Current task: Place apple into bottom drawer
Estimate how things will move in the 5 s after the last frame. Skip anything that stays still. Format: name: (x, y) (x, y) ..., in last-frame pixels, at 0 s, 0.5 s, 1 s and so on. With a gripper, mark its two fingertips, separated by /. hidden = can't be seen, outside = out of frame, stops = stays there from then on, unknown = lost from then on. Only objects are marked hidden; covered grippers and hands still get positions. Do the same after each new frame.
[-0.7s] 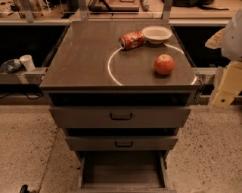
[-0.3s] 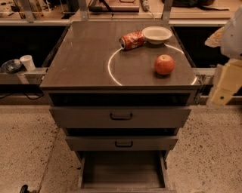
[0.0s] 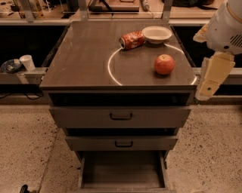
red apple: (164, 64) (164, 64) (164, 64) (164, 64) (164, 64) (164, 64) (164, 64) (156, 68) (157, 85) (161, 102) (159, 110)
robot gripper: (201, 98)/(194, 39) (173, 81)/(170, 33) (164, 76)/(164, 34) (164, 76)/(167, 39) (165, 76)/(170, 45) (161, 70)/(165, 54) (161, 69)/(164, 55) (156, 74)/(155, 58) (160, 92)/(155, 73) (164, 111)/(157, 89) (162, 119)/(156, 97)

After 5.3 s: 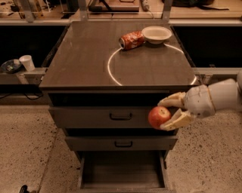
red apple: (160, 118) (159, 123) (155, 127) (142, 154) (138, 166) (138, 169) (140, 179) (140, 176) (138, 173) (133, 170) (129, 169)
robot gripper: (161, 127)/(158, 104) (159, 132)/(159, 110) (154, 136)/(155, 115) (141, 163)/(141, 143) (138, 174)/(137, 155) (137, 177)/(137, 159) (137, 186)/(141, 170) (137, 184)/(142, 167) (135, 181)/(139, 165) (130, 176)/(134, 161) (127, 175)/(130, 161)

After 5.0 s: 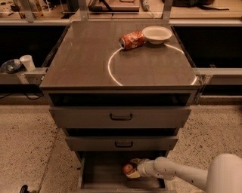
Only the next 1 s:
robot gripper: (127, 175)/(130, 161) (127, 176)/(132, 160) (127, 180)/(135, 155)

